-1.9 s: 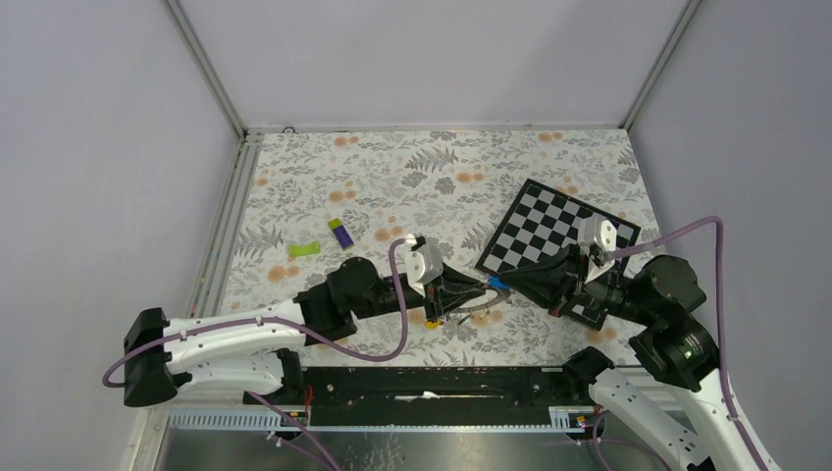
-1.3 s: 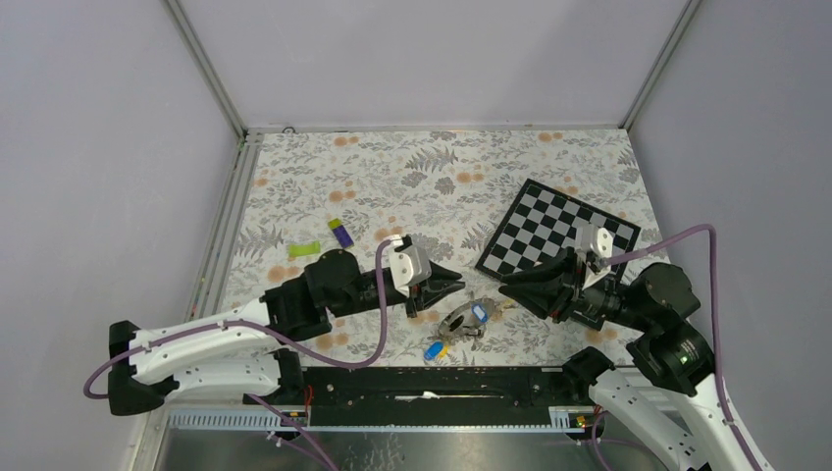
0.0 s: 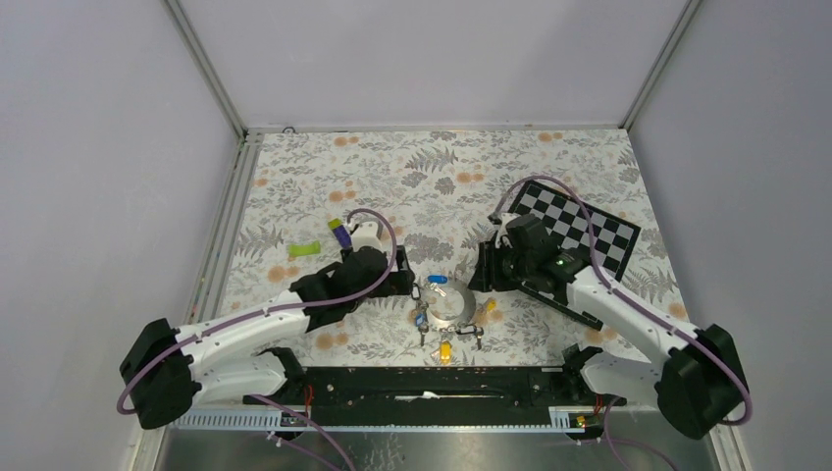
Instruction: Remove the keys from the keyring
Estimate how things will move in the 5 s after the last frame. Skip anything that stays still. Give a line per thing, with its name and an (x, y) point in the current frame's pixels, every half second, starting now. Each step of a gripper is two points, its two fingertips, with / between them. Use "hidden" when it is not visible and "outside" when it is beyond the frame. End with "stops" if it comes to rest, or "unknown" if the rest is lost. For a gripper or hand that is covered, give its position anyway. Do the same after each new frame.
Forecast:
large metal keyring with tagged keys: (450, 307) (450, 307) (450, 307) (448, 306) (446, 304) (446, 304) (446, 304) (446, 304) (446, 304) (444, 316) (441, 343)
robot's left gripper: (378, 275)/(412, 274) (364, 283)/(397, 279) (359, 288)/(391, 283) stops
robot's right gripper: (468, 286)/(481, 285) (436, 296)/(453, 291) (430, 293)/(447, 287) (432, 284)/(434, 283) (434, 286)/(441, 283) (437, 339)/(445, 308) (430, 320)/(447, 307) (435, 333)/(455, 327) (436, 336)/(452, 331) (441, 331)/(442, 330) (442, 317)/(442, 317)

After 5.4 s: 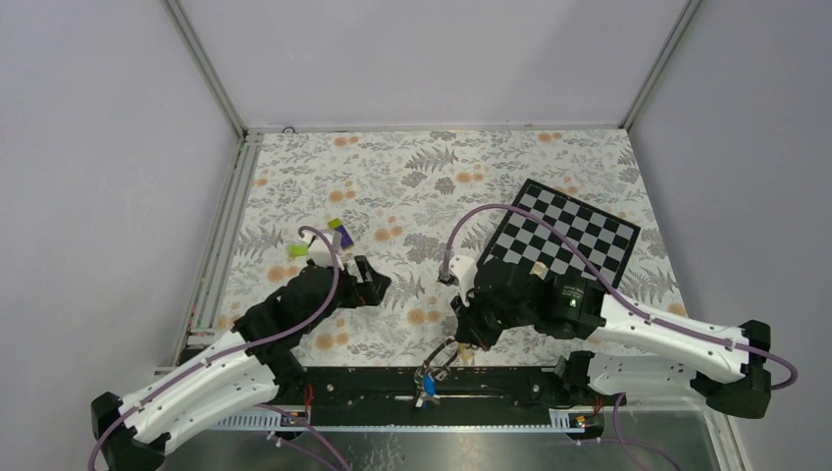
large metal keyring with tagged keys: (438, 364) (436, 345) (435, 334) (432, 333) (430, 336) (430, 338) (430, 340) (432, 336) (434, 329) (437, 321) (436, 321)
robot's left gripper: (357, 278)/(389, 277) (394, 265)/(409, 287) (425, 286)/(426, 305) (446, 315)/(446, 322) (449, 316)/(449, 316) (441, 307)/(441, 324) (445, 304)/(445, 321) (446, 317)/(446, 317) (442, 312)/(442, 312) (438, 301)/(438, 301) (437, 298)/(437, 298)
robot's right gripper: (457, 337)/(457, 337) (455, 326)/(455, 326) (452, 316)/(452, 316) (448, 312)/(448, 312) (447, 316)/(447, 316) (450, 317)/(450, 317) (448, 320)/(448, 320) (447, 319)/(447, 319) (451, 321)/(456, 307) (456, 324)/(461, 300) (437, 325)/(443, 297)

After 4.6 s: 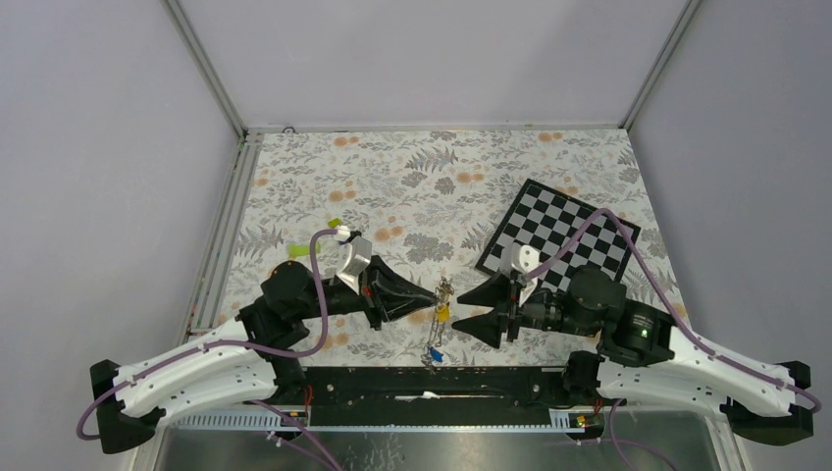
large metal keyring with tagged keys: (438, 321) (435, 321) (437, 320) (442, 326) (447, 333) (452, 339) (448, 342) (454, 344) (449, 342) stops
robot's left gripper: (437, 299)/(437, 299) (437, 298)/(437, 298) (437, 299)/(437, 299) (435, 299)/(435, 299) (436, 303)/(436, 303) (438, 300)/(437, 308) (438, 289)/(435, 322) (448, 296)/(441, 329) (461, 311)/(455, 339) (461, 322)/(458, 331) (451, 323)/(451, 325)
robot's right gripper: (449, 324)/(454, 300) (437, 324)/(443, 297) (433, 315)/(434, 306) (446, 309)/(446, 309) (452, 313)/(452, 313) (463, 313)/(463, 313) (464, 328)/(464, 328) (456, 330)/(456, 330) (452, 328)/(452, 328) (454, 327)/(454, 327) (465, 328)/(465, 327)

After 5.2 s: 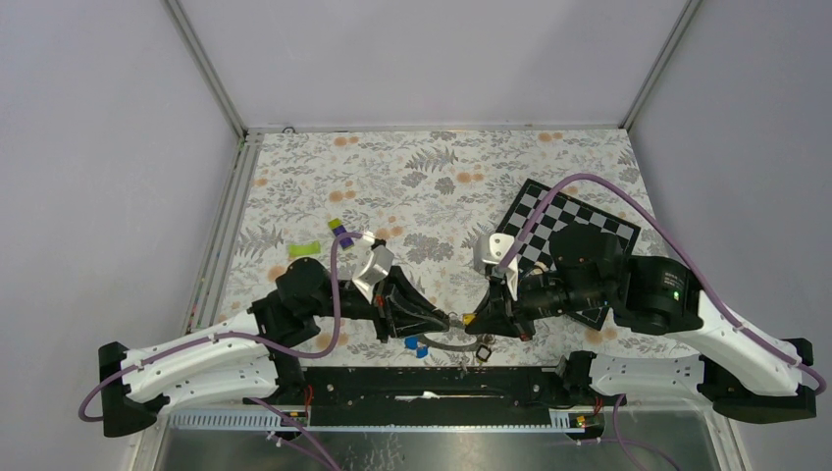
large metal keyring with tagged keys: (450, 337) (446, 336) (440, 335) (440, 333) (440, 331) (434, 337) (434, 338) (433, 333) (427, 319) (418, 303) (417, 302)
robot's left gripper: (451, 322)/(450, 324) (447, 324)/(447, 325) (441, 320)/(441, 321) (442, 319)/(442, 320) (444, 318)/(444, 319) (441, 323)/(441, 324) (441, 323)/(441, 324) (438, 317)/(438, 318) (431, 306)/(431, 308) (414, 288)/(415, 290) (414, 287)/(414, 288)
robot's right gripper: (464, 326)/(464, 326) (463, 327)/(463, 327) (467, 335)/(467, 335) (465, 329)/(465, 329) (465, 320)/(465, 320) (456, 326)/(456, 326) (455, 333)/(455, 332) (469, 320)/(472, 305) (479, 318)/(488, 288) (465, 333)/(475, 292) (448, 330)/(455, 296)

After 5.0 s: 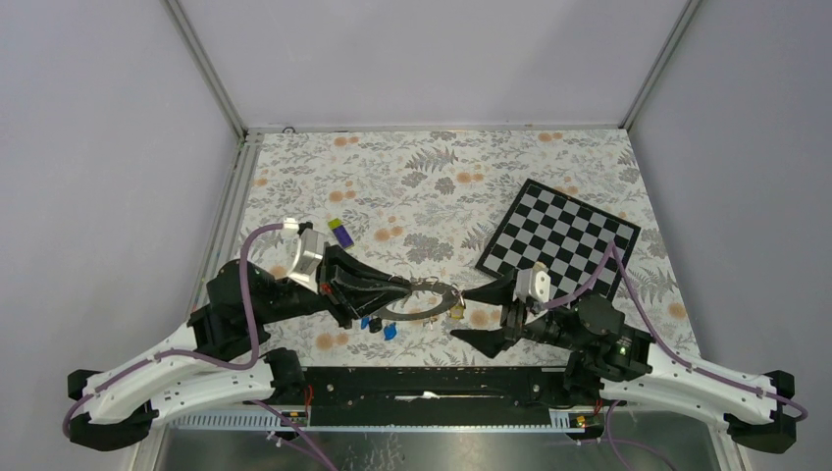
robot's left gripper: (414, 287)/(414, 288) (416, 286)/(416, 287) (414, 284)/(414, 285) (407, 279)/(407, 281) (402, 279)/(402, 281) (398, 279)/(398, 281) (400, 280)/(401, 283) (402, 284)/(402, 285) stops
robot's right gripper: (449, 331)/(456, 295) (447, 319)/(450, 307) (449, 315)/(449, 313) (459, 309)/(460, 307) (462, 306)/(462, 305) (463, 300)/(463, 299) (469, 304)/(469, 302) (485, 296)/(486, 294) (482, 291)/(482, 290) (475, 294)/(476, 293) (476, 301)/(476, 299)

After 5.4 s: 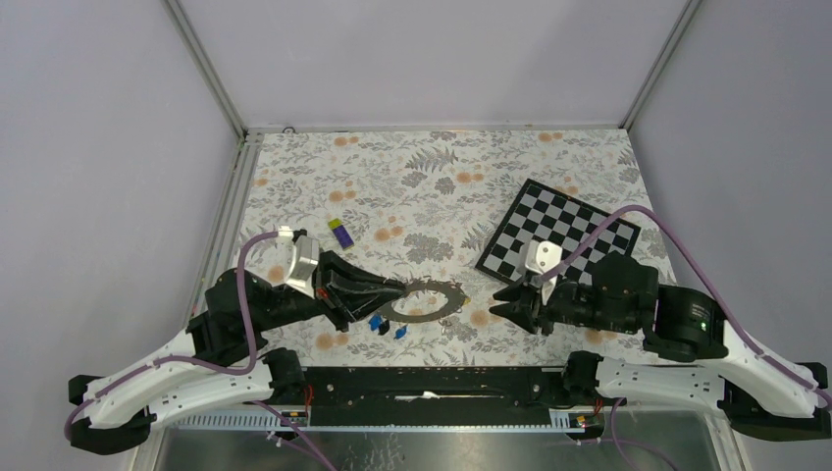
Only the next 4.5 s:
large metal keyring with tagged keys: (422, 302) (430, 320) (432, 337) (432, 342) (433, 342) (434, 342) (434, 329) (433, 301) (433, 295) (433, 293)
robot's left gripper: (408, 288)/(408, 290) (416, 304)/(416, 305) (421, 324)/(421, 325) (420, 334)/(419, 335) (422, 333)/(422, 335) (420, 330)/(419, 331) (420, 314)/(420, 315) (419, 285)/(419, 287) stops
robot's right gripper: (486, 308)/(489, 295) (489, 307)/(494, 291) (491, 327)/(492, 306) (474, 353)/(471, 331) (469, 353)/(466, 337) (477, 333)/(477, 333) (492, 317)/(494, 304) (462, 339)/(467, 312) (455, 333)/(458, 307) (454, 325)/(457, 304)

